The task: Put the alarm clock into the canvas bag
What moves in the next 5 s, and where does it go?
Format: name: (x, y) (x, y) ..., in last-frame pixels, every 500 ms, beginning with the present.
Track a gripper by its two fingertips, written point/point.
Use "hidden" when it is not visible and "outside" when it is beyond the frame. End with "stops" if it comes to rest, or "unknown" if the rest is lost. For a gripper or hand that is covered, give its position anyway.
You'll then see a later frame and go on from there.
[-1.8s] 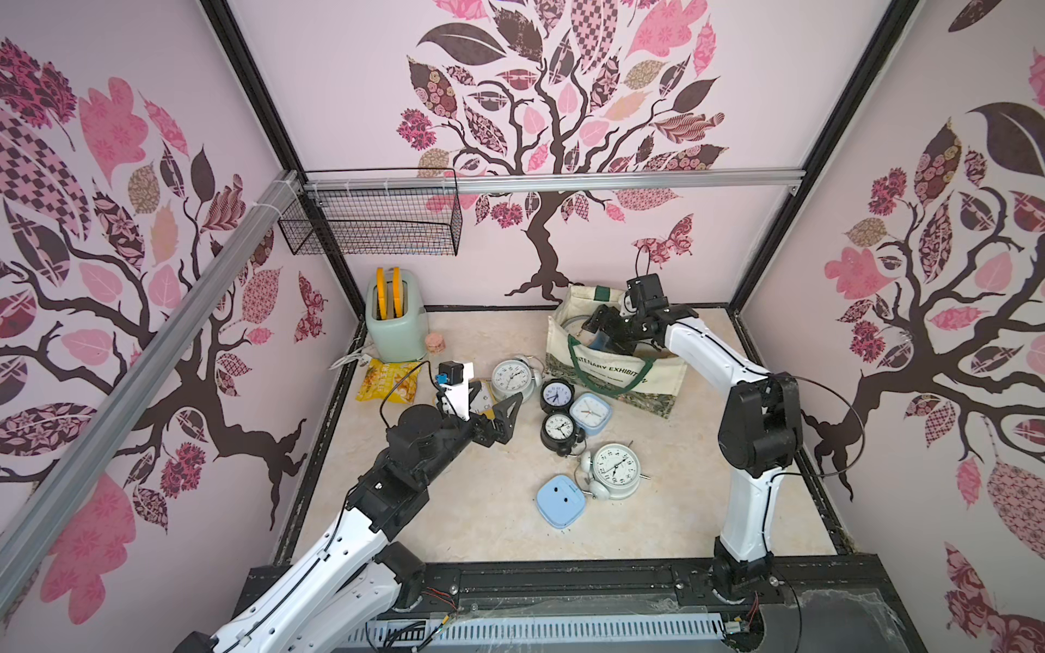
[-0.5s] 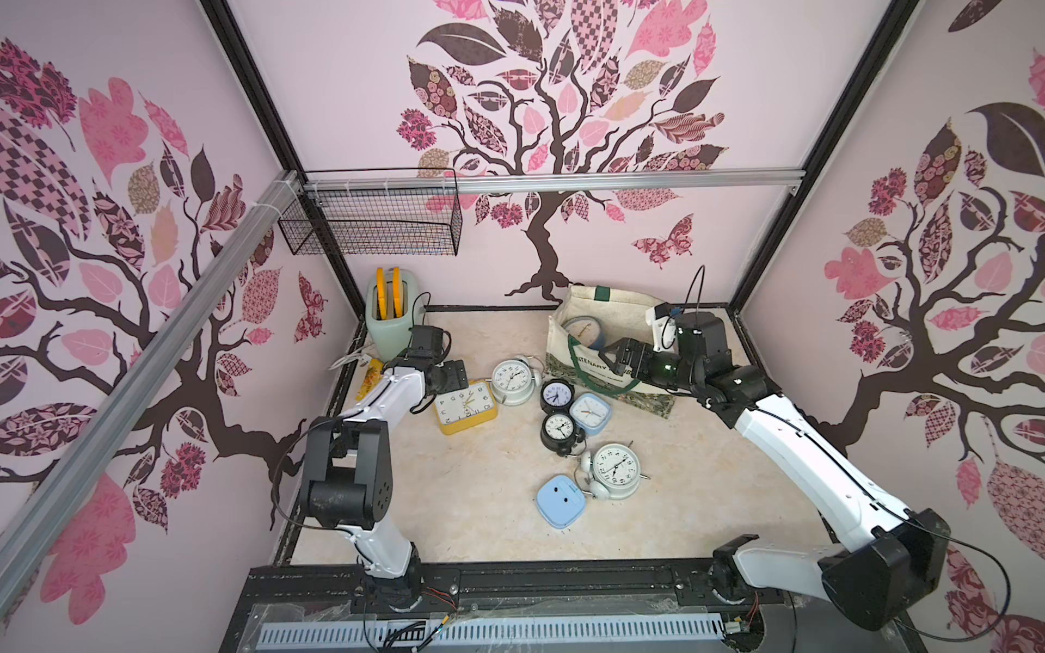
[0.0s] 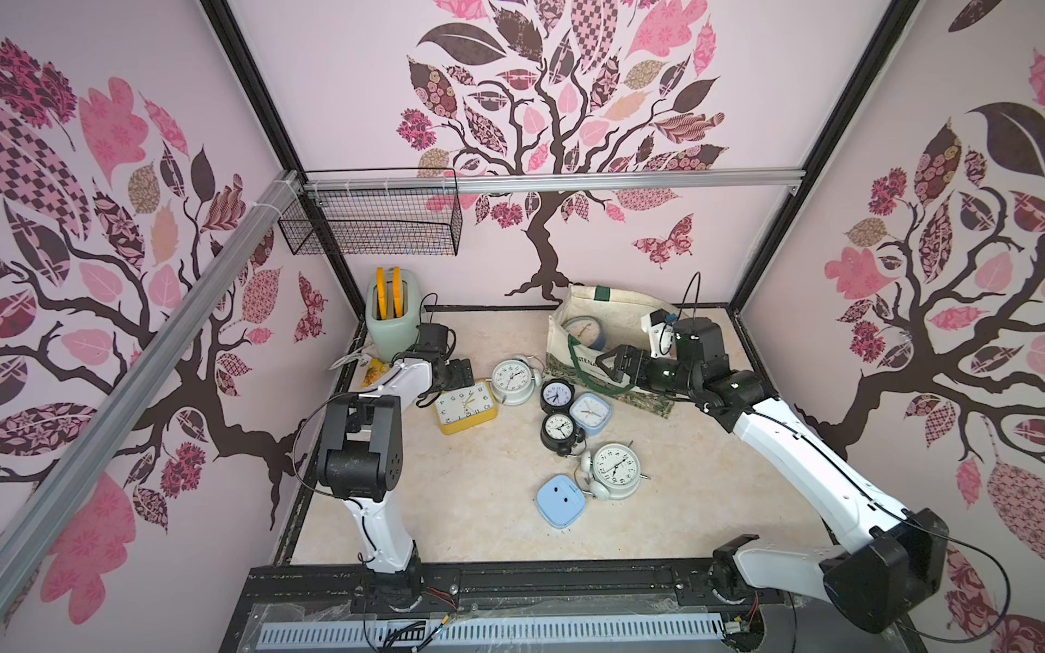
yellow rectangular alarm clock: (465, 406) (465, 406) (469, 410) (477, 418) (475, 416) (480, 419) (529, 433) stops
black twin-bell alarm clock: (562, 431) (562, 431) (562, 431) (562, 431) (562, 431) (563, 431) (577, 431) stops
robot's left gripper: (433, 384)/(467, 376) (438, 387)/(472, 379) (444, 396)/(478, 387) (452, 415)/(488, 402) (436, 414)/(467, 395) (449, 414)/(479, 396) (506, 446)/(540, 435) (491, 420)/(529, 418) (458, 414)/(497, 408) (449, 419)/(490, 414) (445, 417)/(487, 413)
robot's right gripper: (596, 361)/(625, 371) (594, 361)/(622, 371) (595, 374)/(622, 383) (593, 381)/(621, 389) (586, 389)/(613, 395) (585, 392)/(612, 398) (585, 392)/(611, 397) (583, 400)/(610, 406) (548, 422)/(570, 423) (541, 429)/(565, 430) (535, 436)/(561, 439)

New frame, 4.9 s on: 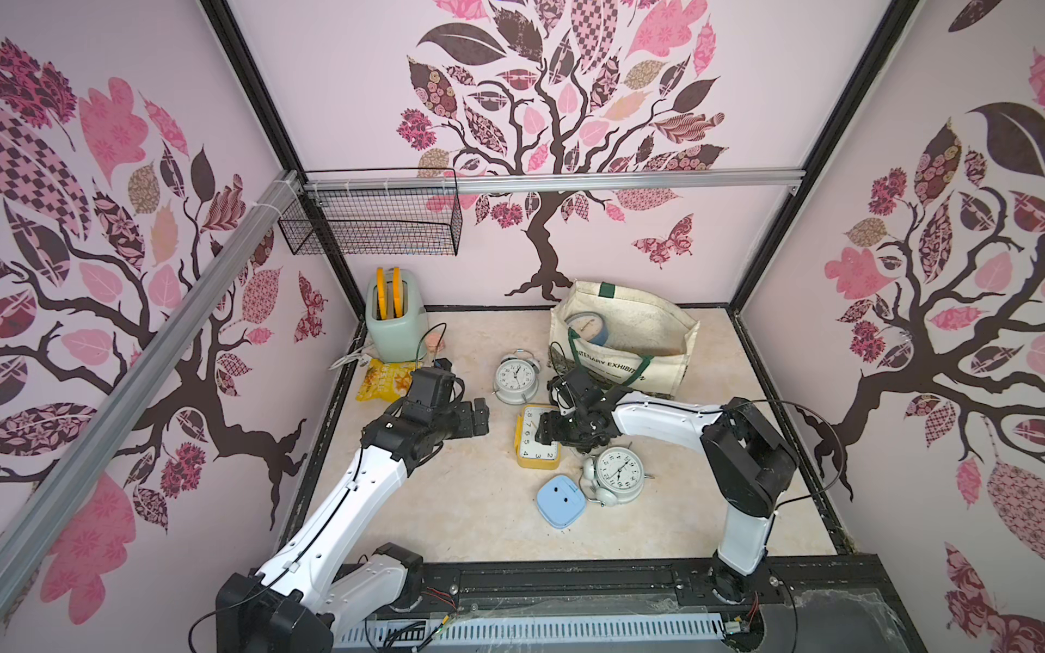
yellow rectangular alarm clock: (539, 436) (525, 441) (515, 446) (515, 447) (516, 447) (516, 446) hidden hidden hidden hidden hidden
robot's left gripper: (446, 416)/(487, 412) (439, 422)/(481, 415) (445, 431)/(487, 426) (478, 452)/(516, 463) (484, 461)/(521, 476) (489, 455)/(527, 467) (495, 443)/(534, 450) (523, 442)/(562, 449) (504, 435)/(543, 443) stops
robot's right gripper: (537, 437)/(562, 440) (514, 415)/(539, 415) (491, 408)/(512, 407) (540, 376)/(569, 381) (551, 388)/(579, 390) (551, 391)/(580, 392) (556, 393)/(585, 394) (556, 394)/(585, 394) (571, 409)/(601, 408) (584, 422)/(616, 421) (583, 422)/(614, 421)

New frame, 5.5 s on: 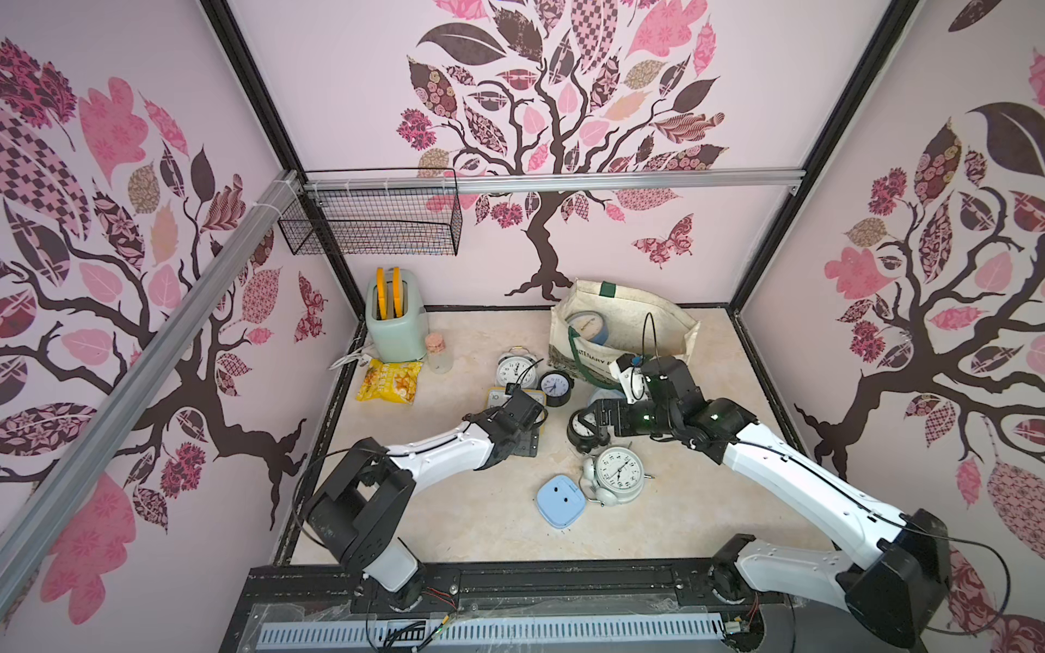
yellow rectangular alarm clock: (514, 410) (524, 400) (540, 392) (561, 362) (582, 331) (613, 304) (622, 315) (604, 332) (596, 339) stops
robot's left gripper: (495, 433)/(529, 438) (503, 424)/(538, 430) (515, 422)/(549, 429) (519, 422)/(552, 429) (515, 419)/(554, 428) (492, 386)/(535, 402) (489, 400)/(532, 416) (489, 400)/(531, 416) (485, 399)/(527, 413) (487, 404)/(527, 411) (495, 369)/(533, 372)
robot's right gripper: (579, 418)/(611, 417) (562, 394)/(591, 397) (547, 393)/(570, 396) (548, 394)/(561, 397) (551, 389)/(564, 391) (638, 297)/(651, 306) (630, 313)/(643, 320) (603, 322)/(616, 328) (602, 328)/(628, 341) (619, 313)/(655, 324) (613, 350)/(647, 361)

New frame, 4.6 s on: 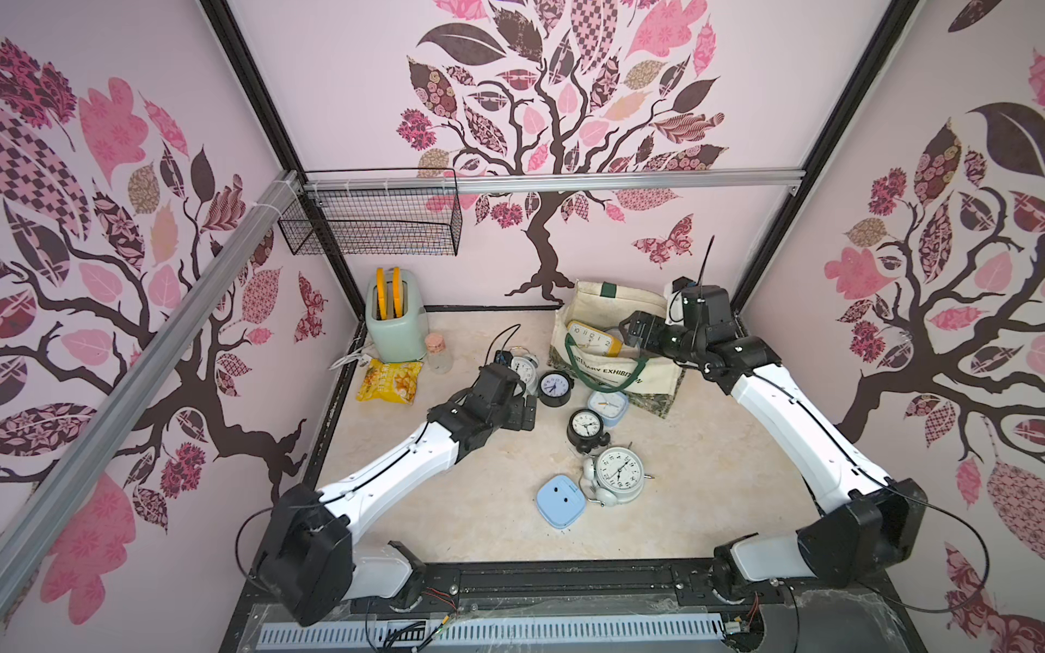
white twin-bell alarm clock: (518, 374) (518, 376) (515, 379) (510, 381) (508, 382) (508, 382) (508, 383) (503, 399) (497, 419) (491, 439) (488, 439)
robot's left gripper: (491, 398)/(532, 405) (495, 361)/(531, 364) (495, 354)/(530, 360) (489, 356)/(523, 363) (469, 369)/(505, 372) (480, 356)/(516, 353) (479, 361)/(514, 359) (474, 385)/(510, 385) (467, 415)/(507, 415) (444, 420)/(487, 421) (459, 428)/(498, 436)
robot's right gripper: (619, 325)/(654, 337) (611, 352)/(644, 362) (606, 358)/(638, 368) (601, 360)/(633, 369) (597, 363)/(628, 371) (588, 366)/(620, 372) (587, 371)/(620, 375) (582, 366)/(615, 369) (549, 400)/(582, 395) (525, 422)/(548, 415) (512, 420)/(528, 416)

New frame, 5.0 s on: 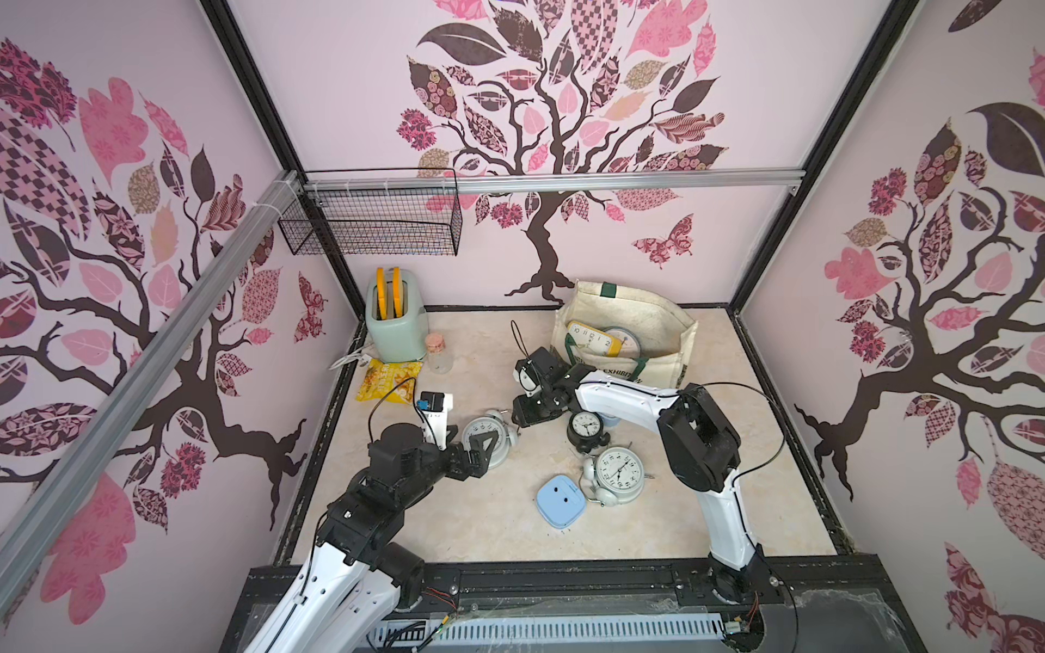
white twin-bell alarm clock: (488, 439) (487, 438) (483, 433) (515, 391) (556, 352) (606, 314) (596, 332) (586, 334) stops
robot's left gripper: (459, 428)/(498, 436) (462, 427)/(499, 436) (461, 426)/(498, 434) (458, 424)/(495, 433) (454, 424)/(492, 432) (453, 424)/(491, 431) (453, 424)/(491, 432) (453, 424)/(491, 432) (453, 425)/(492, 432) (459, 437)/(498, 441) (479, 445)/(516, 457)
robot's right gripper: (512, 420)/(528, 416) (509, 416)/(518, 414) (510, 418)/(512, 418) (514, 389)/(516, 389) (580, 299)/(582, 299) (627, 279)/(629, 280) (602, 315)/(604, 315) (608, 322)/(610, 322) (622, 324)/(628, 325) (619, 317)/(635, 322) (616, 311)/(636, 318)

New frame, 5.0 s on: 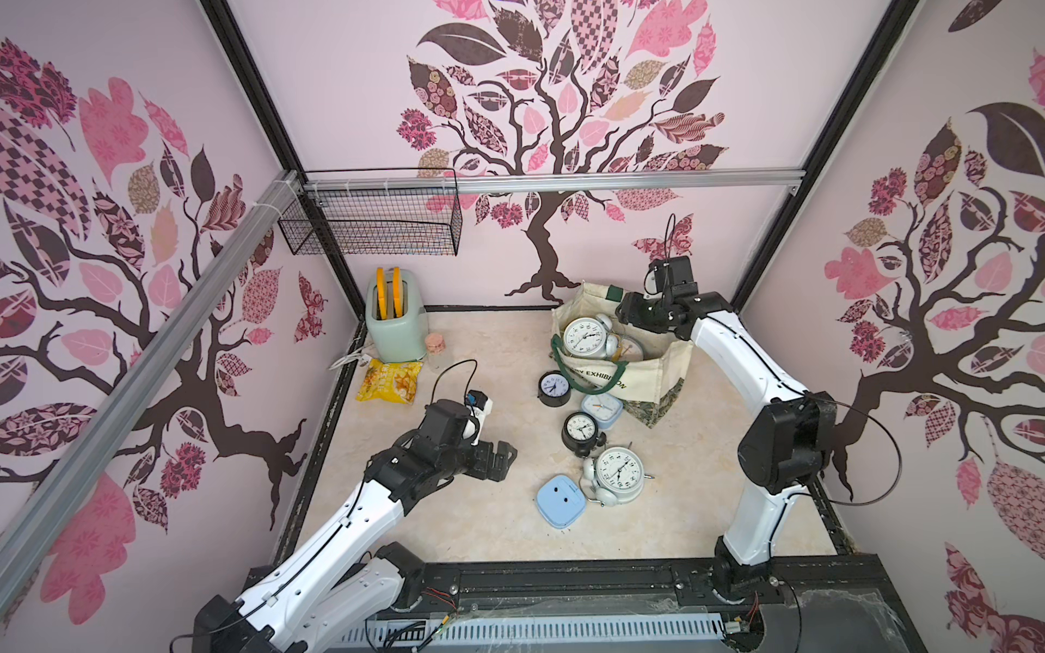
blue square alarm clock: (560, 501) (560, 501) (560, 501) (560, 501) (562, 501) (564, 482) (566, 443) (564, 425) (563, 416) (575, 393) (605, 339)
robot's left gripper: (478, 444)/(515, 455) (519, 483)/(549, 515) (544, 484)/(570, 521) (548, 483)/(574, 520) (549, 484)/(574, 519) (546, 472)/(573, 504) (537, 416)/(569, 446) (547, 406)/(577, 435) (552, 405)/(582, 435) (551, 404)/(580, 433) (529, 384)/(566, 407)
robot's right gripper: (617, 310)/(636, 317) (620, 317)/(654, 330) (620, 338)/(653, 350) (616, 353)/(647, 363) (618, 388)/(648, 397) (615, 388)/(644, 397) (589, 391)/(615, 395) (572, 412)/(597, 411) (569, 415)/(586, 415) (569, 416)/(580, 416) (580, 367)/(592, 369)

